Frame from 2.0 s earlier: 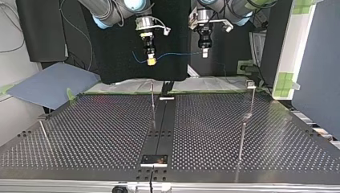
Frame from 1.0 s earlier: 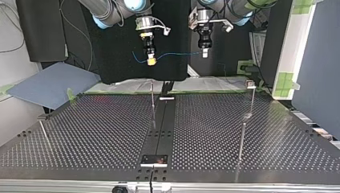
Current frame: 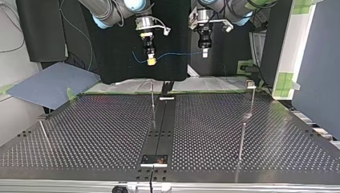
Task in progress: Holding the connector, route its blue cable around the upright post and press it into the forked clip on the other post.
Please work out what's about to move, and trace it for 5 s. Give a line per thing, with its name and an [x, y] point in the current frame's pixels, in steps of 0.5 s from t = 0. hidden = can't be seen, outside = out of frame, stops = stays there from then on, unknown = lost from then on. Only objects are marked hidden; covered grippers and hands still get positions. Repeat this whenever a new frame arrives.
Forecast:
robot's left gripper: [205, 56] [205, 56] [205, 56] [205, 56] [205, 56] [205, 56] [205, 56] [205, 56] [205, 56] [208, 50] [208, 49]

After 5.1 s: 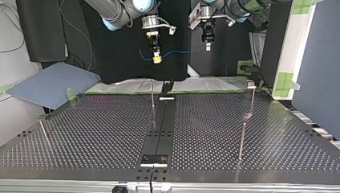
thin blue cable: [192, 51] [193, 47] [194, 48] [194, 62] [193, 80] [198, 91] [207, 101] [214, 111] [221, 122] [218, 126] [215, 129]
robot's left gripper: [208, 49] [208, 49] [214, 45] [217, 58] [226, 80] [247, 91] [265, 107] [280, 122] [293, 130] [277, 132] [271, 139]
robot's right gripper: [157, 59] [158, 50] [159, 56] [154, 73] [147, 86] [154, 93] [161, 100] [159, 112] [162, 116] [167, 122] [166, 127]

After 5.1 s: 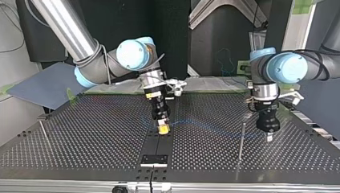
thin blue cable: [215, 130] [213, 132] [211, 134] [210, 132] [208, 126] [206, 121] [204, 118] [202, 114] [200, 111] [198, 108] [200, 103]
robot's left gripper: [270, 139] [266, 148] [260, 144] [254, 139] [247, 134] [243, 131] [241, 129] stops
robot's right gripper: [165, 127] [165, 127] [164, 127] [164, 121] [163, 110] [156, 103] [154, 94] [149, 84] [137, 77] [130, 67] [130, 53]

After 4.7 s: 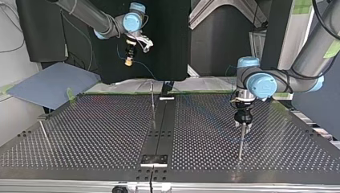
thin blue cable: [198, 107] [201, 101] [202, 100] [204, 99] [206, 98] [207, 99] [206, 101] [205, 102] stops
robot's left gripper: [243, 128] [243, 128] [243, 128] [243, 128] [243, 128] [243, 128] [243, 128] [243, 128] [240, 126] [248, 125] [262, 111]
robot's right gripper: [130, 61] [132, 54] [134, 56] [135, 49] [134, 54] [130, 61] [129, 70] [124, 74] [125, 74] stops

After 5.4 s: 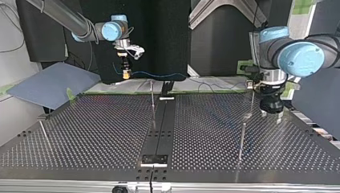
robot's left gripper: [273, 118] [289, 131] [291, 140] [254, 130] [245, 115] [252, 105] [266, 101] [268, 101] [268, 102] [258, 106] [237, 96]

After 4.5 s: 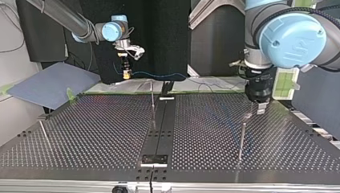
robot's left gripper: [258, 106] [237, 96] [219, 95] [214, 99] [216, 106] [225, 113] [230, 116] [229, 118] [236, 122] [231, 118] [225, 107]

